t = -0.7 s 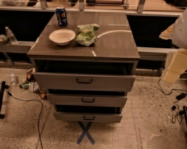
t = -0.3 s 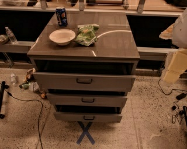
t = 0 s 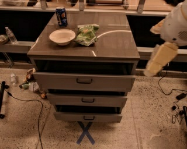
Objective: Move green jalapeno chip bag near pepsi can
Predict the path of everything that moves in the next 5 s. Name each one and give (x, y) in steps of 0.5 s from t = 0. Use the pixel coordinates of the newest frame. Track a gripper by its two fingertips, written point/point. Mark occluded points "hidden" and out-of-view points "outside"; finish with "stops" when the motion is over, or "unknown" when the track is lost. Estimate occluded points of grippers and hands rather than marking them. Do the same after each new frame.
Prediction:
green jalapeno chip bag: (87, 35) (87, 35) (87, 35) (87, 35) (87, 35) (87, 35) (87, 35) (85, 34) (81, 33) (78, 27) (78, 22)
robot gripper: (147, 74)/(148, 67) (121, 59)/(122, 53) (109, 48)/(110, 43) (105, 48)/(106, 43) (98, 47)/(99, 42) (90, 45)/(90, 41) (83, 43)/(83, 40) (81, 41)/(82, 38) (79, 38)/(80, 36) (79, 30)/(80, 29) (78, 26)/(79, 24)

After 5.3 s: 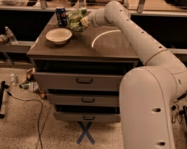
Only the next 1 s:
green jalapeno chip bag: (77, 20) (76, 21) (76, 28)
robot gripper: (77, 23)/(78, 22) (75, 23)/(76, 21) (73, 25)/(74, 21)

